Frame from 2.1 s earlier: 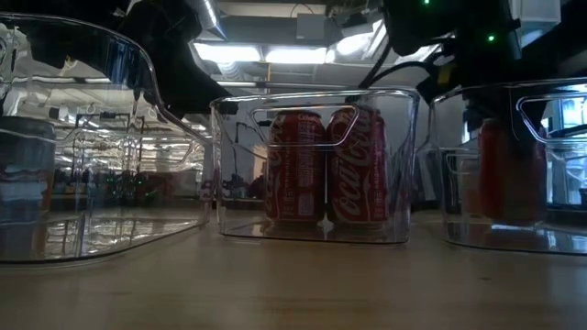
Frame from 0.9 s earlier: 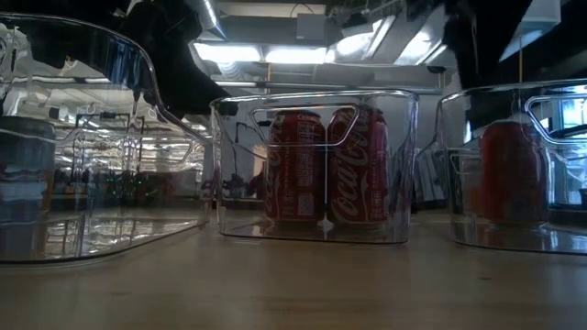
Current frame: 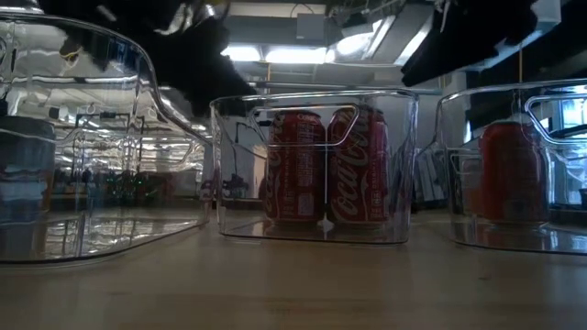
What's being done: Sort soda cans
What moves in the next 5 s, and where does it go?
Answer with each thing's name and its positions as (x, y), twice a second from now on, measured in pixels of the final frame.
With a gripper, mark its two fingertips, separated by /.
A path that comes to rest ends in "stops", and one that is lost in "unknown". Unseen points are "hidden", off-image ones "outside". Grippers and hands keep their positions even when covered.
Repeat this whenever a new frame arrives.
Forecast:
robot's left gripper: (261, 114)/(267, 105) (265, 103)/(280, 98) (275, 136)/(289, 133) (273, 151)/(288, 148) (273, 152)/(288, 147) (274, 152)/(289, 147) (277, 153)/(292, 149) (275, 161)/(290, 157) (274, 161)/(289, 159) (275, 145)/(291, 141) (266, 149)/(286, 146)
robot's right gripper: (401, 84)/(402, 75) (414, 75)/(409, 81) (425, 66)/(412, 78) (494, 68)/(460, 93) (499, 65)/(462, 89) (497, 62)/(461, 86) (498, 68)/(462, 90) (499, 73)/(463, 93) (499, 74)/(463, 94) (499, 77)/(463, 96) (500, 85)/(465, 102)

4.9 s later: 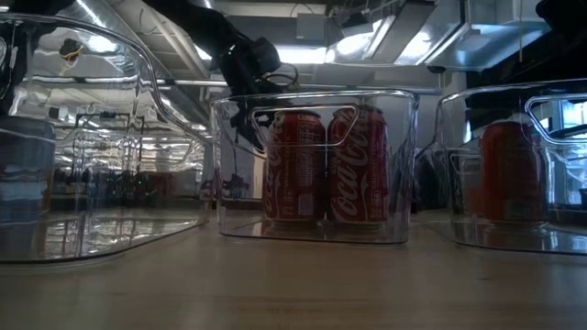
orange soda can with blue logo: hidden hidden hidden hidden hidden (337, 99) (361, 74) (395, 49) (417, 69) (434, 103) (452, 136)
robot's left gripper: (265, 150)/(284, 147) (268, 149)/(290, 146) (268, 172)/(290, 169) (273, 171)/(290, 170) (277, 151)/(294, 148) (317, 95)/(333, 85) (350, 65)/(365, 49) (375, 42)/(390, 16) (402, 54)/(420, 28) (420, 82)/(441, 60) (427, 120)/(448, 104)
robot's right gripper: (500, 85)/(465, 102) (500, 85)/(465, 102) (502, 84)/(465, 102) (504, 83)/(466, 101) (503, 82)/(465, 101) (502, 53)/(462, 81) outside/(462, 32) outside/(464, 14) outside/(465, 7) outside outside/(465, 1)

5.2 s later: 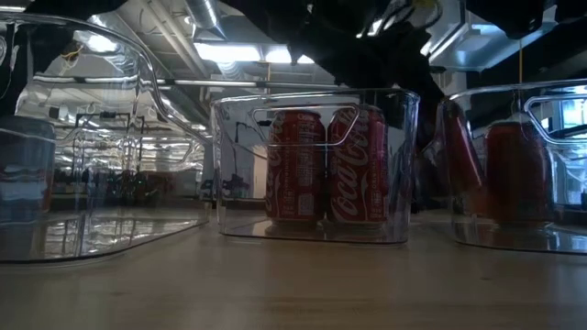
orange soda can with blue logo: (459, 149) (446, 169) (448, 175) stops
clear plastic bin: (536, 167) (519, 168) stops
robot's left gripper: (429, 128)/(451, 113) (430, 150)/(453, 139) (431, 147)/(457, 134) (404, 105)/(426, 84) (287, 53)/(305, 28) (182, 45)/(202, 33) (159, 64)/(166, 57) (160, 70)/(171, 65) (127, 77)/(128, 70) (22, 94)/(20, 98) outside
robot's right gripper: outside/(465, 2) outside/(465, 9) outside/(466, 10) outside/(466, 16) outside/(470, 28) outside/(471, 34) (524, 5)/(470, 36) stops

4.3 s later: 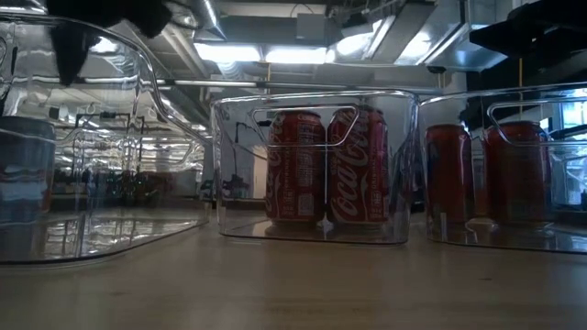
robot's left gripper: (61, 85)/(67, 81) outside (5, 118)/outside outside outside outside outside outside outside outside outside

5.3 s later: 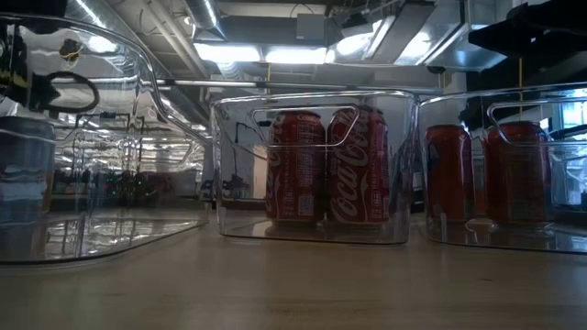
orange soda can with blue logo: hidden hidden hidden (139, 14) (252, 10) (347, 21) (398, 21) (424, 21) (431, 33) (440, 53) (452, 89)
robot's left gripper: outside outside outside (74, 31)/(78, 3) (240, 25)/outside (333, 44)/(342, 27) (383, 50)/(397, 38) (401, 30)/(415, 8) (410, 57)/(427, 38) (412, 60)/(427, 43) (421, 96)/(437, 82)
robot's right gripper: (521, 13)/(468, 36) (520, 10)/(468, 35) (520, 10)/(468, 35) (520, 11)/(468, 34) outside/(470, 33) outside/(473, 0) outside outside outside (457, 30)/(457, 31) (459, 67)/(459, 67)

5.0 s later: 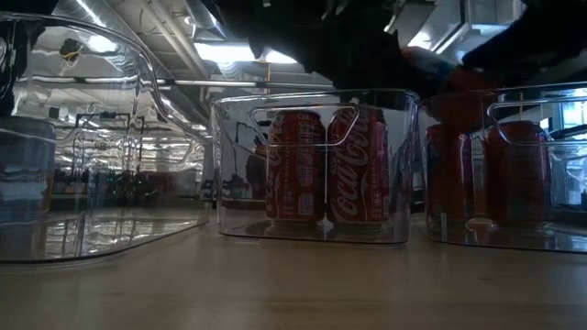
orange soda can with blue logo: (452, 89) (453, 104) (455, 119) (456, 132) (458, 138) (460, 149) (460, 151) (461, 154) (461, 157) (458, 160) (454, 164)
robot's left gripper: (421, 96)/(437, 82) (423, 114)/(436, 102) (425, 110)/(436, 102) (431, 127)/(442, 120) (429, 132)/(440, 126) (433, 141)/(443, 135) (433, 138)/(443, 132) (432, 138)/(443, 132) (426, 146)/(437, 139) (423, 150)/(434, 144) (424, 152)/(434, 145)
robot's right gripper: (459, 67)/(459, 67) (469, 122)/(469, 122) (466, 131)/(466, 131) (472, 139)/(472, 139) (476, 145)/(476, 145) (481, 154)/(480, 154) (481, 154)/(481, 154) (475, 161)/(475, 161) stops

